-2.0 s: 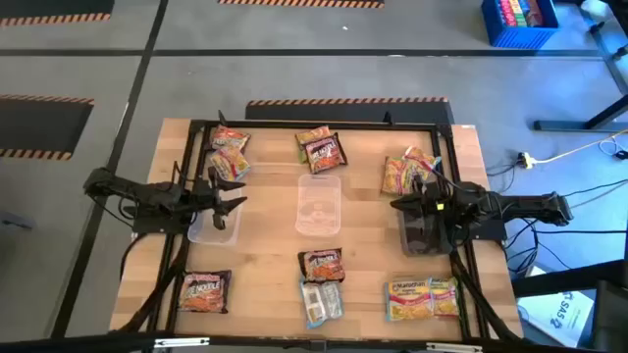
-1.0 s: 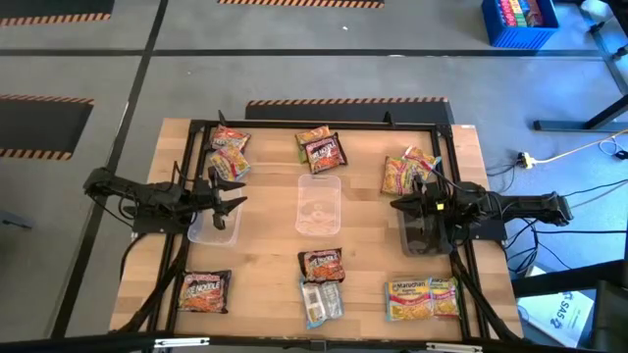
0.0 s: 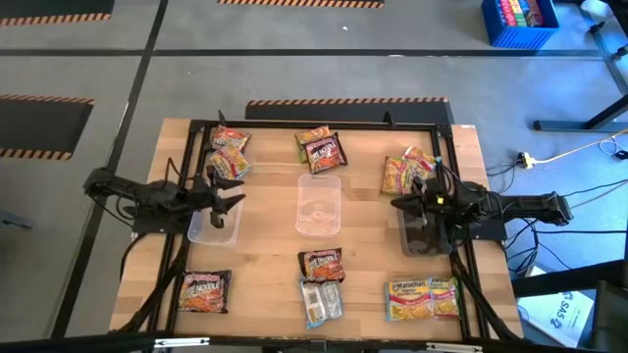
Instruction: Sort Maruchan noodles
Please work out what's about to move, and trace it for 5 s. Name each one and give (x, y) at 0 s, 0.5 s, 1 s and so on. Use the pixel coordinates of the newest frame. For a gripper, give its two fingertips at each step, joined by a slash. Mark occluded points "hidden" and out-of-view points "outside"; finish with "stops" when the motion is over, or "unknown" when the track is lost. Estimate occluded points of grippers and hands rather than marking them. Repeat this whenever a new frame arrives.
robot's left gripper: (244, 183)/(245, 195) (229, 157)/(233, 166) (236, 155)/(240, 164) (257, 146)/(263, 154) (284, 153)/(290, 163) (289, 158)/(295, 167) (293, 167)/(297, 177) stops
robot's right gripper: (391, 203)/(391, 203) (392, 187)/(392, 187) (389, 185)/(389, 185) (379, 163)/(379, 163) (358, 149)/(358, 149) (344, 146)/(344, 146) (335, 153)/(342, 145) (326, 156)/(333, 149) (328, 156)/(330, 153) (330, 151)/(330, 151) (332, 147)/(332, 147)

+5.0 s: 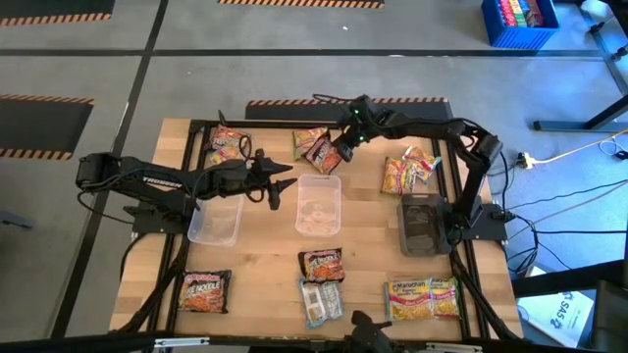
black Fire Noodle packet: (325, 154) (325, 161) (326, 163) (325, 163) (325, 163) (321, 165) (320, 167) (322, 159) (328, 145) (324, 156) (321, 167)
clear plastic container: (319, 205) (318, 207) (318, 207) (314, 206) (311, 206) (308, 210) stops
robot's left gripper: (293, 168)/(297, 179) (292, 163)/(297, 173) (293, 169)/(298, 179) (298, 176)/(302, 183) (300, 176)/(305, 184) (301, 174)/(306, 182) (301, 173)/(305, 181) (299, 166)/(303, 174) (299, 164)/(303, 174) (308, 159)/(312, 173) (309, 165)/(313, 179)
robot's right gripper: (332, 147)/(332, 147) (336, 156)/(336, 156) (332, 155)/(337, 147) (334, 163)/(340, 155) (332, 165)/(338, 158) (328, 170)/(331, 166) (328, 167)/(329, 166) (331, 155)/(331, 155) (340, 140)/(340, 140) (340, 159)/(340, 159) (332, 170)/(332, 169)

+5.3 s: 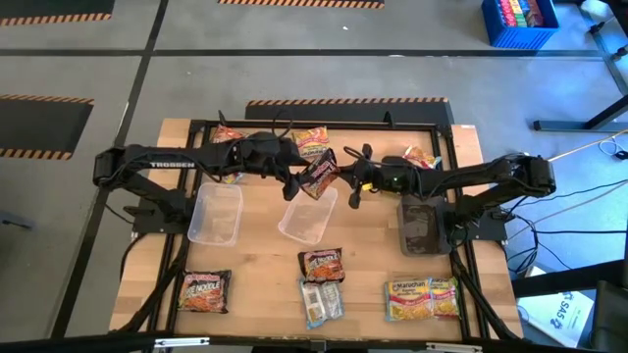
black Fire Noodle packet: (319, 174) (320, 175) (320, 176) (318, 180) (312, 188) (312, 195) (313, 196) (310, 187) (308, 171) stops
clear plastic container: (308, 211) (308, 211) (308, 211) (308, 211) (308, 211) (308, 211) (307, 210) (302, 203) (304, 190) (307, 189) (310, 188)
robot's left gripper: (310, 165)/(314, 179) (318, 171)/(322, 183) (318, 173)/(320, 181) (314, 173)/(315, 181) (307, 188)/(307, 195) (308, 194)/(308, 201) (314, 194)/(312, 202) (309, 182)/(309, 189) (307, 172)/(310, 179) stops
robot's right gripper: (332, 172)/(332, 171) (331, 172)/(331, 172) (330, 174)/(330, 173) (341, 184)/(343, 171) (342, 203)/(345, 191) (336, 192)/(341, 181) (334, 189)/(338, 178) (338, 194)/(342, 183) (337, 199)/(340, 188) (321, 204)/(323, 192) (323, 206)/(324, 194)

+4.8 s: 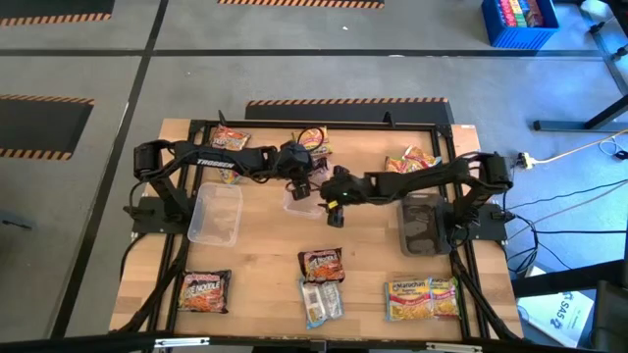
robot's left gripper: (309, 168)/(311, 175) (310, 173)/(312, 180) (311, 173)/(311, 181) (309, 172)/(310, 179) (310, 173)/(310, 183) (307, 164)/(308, 176) (309, 163)/(310, 176) (304, 184)/(304, 197) (293, 240)/(293, 255) (295, 259)/(294, 273) (296, 257)/(296, 271)
robot's right gripper: (319, 205)/(320, 193) (331, 204)/(331, 191) (330, 209)/(331, 197) (327, 227)/(326, 214) (326, 226)/(325, 213) (327, 226)/(326, 213) (329, 228)/(328, 215) (343, 252)/(340, 238) (342, 277)/(339, 263) (344, 288)/(341, 274) (346, 271)/(345, 258)

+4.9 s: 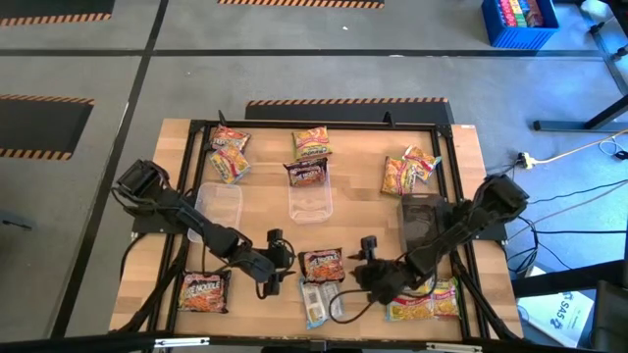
black Fire Noodle packet: (322, 266) (321, 266) (322, 265) (323, 264) (324, 263) (319, 266) (314, 269) (309, 273) (308, 274) (306, 270) (315, 252)
robot's left gripper: (296, 258)/(296, 272) (299, 260)/(298, 274) (306, 256)/(306, 269) (310, 258)/(310, 271) (312, 259)/(312, 272) (302, 250)/(302, 264) (307, 241)/(304, 259) (307, 257)/(300, 272) (304, 264)/(299, 275) (301, 264)/(296, 270) (308, 248)/(304, 255)
robot's right gripper: (349, 272)/(347, 259) (340, 274)/(339, 261) (332, 270)/(331, 258) (329, 274)/(326, 263) (328, 268)/(326, 260) (333, 266)/(332, 263) (323, 275)/(321, 277) (313, 272)/(311, 274) (311, 270)/(309, 272) (317, 268)/(315, 270) (341, 257)/(344, 249)

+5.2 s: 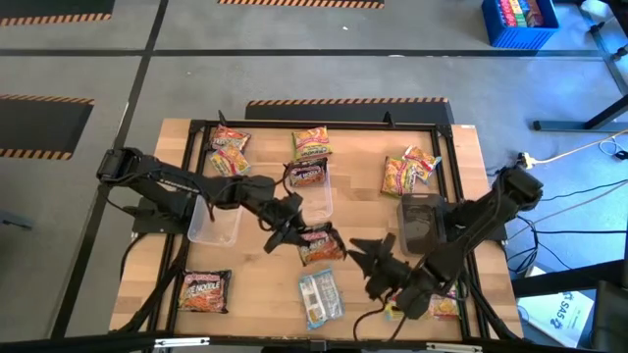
black Fire Noodle packet: (320, 243) (318, 193) (315, 172) (311, 172) (308, 171) (305, 170) stops
robot's left gripper: (314, 235)/(311, 242) (313, 184)/(314, 193) (303, 170)/(303, 180) (304, 174)/(304, 183) (303, 176)/(304, 184) (302, 176)/(303, 185) (302, 163)/(304, 176) (301, 155)/(305, 169) (301, 174)/(305, 189) (278, 222)/(281, 238) (277, 251)/(278, 267)
robot's right gripper: (349, 250)/(352, 240) (365, 224)/(368, 212) (358, 206)/(362, 194) (356, 203)/(361, 192) (355, 207)/(359, 195) (354, 210)/(358, 198) (354, 210)/(358, 198) (354, 210)/(358, 198) (353, 213)/(357, 201) (340, 229)/(342, 216) (335, 254)/(335, 240)

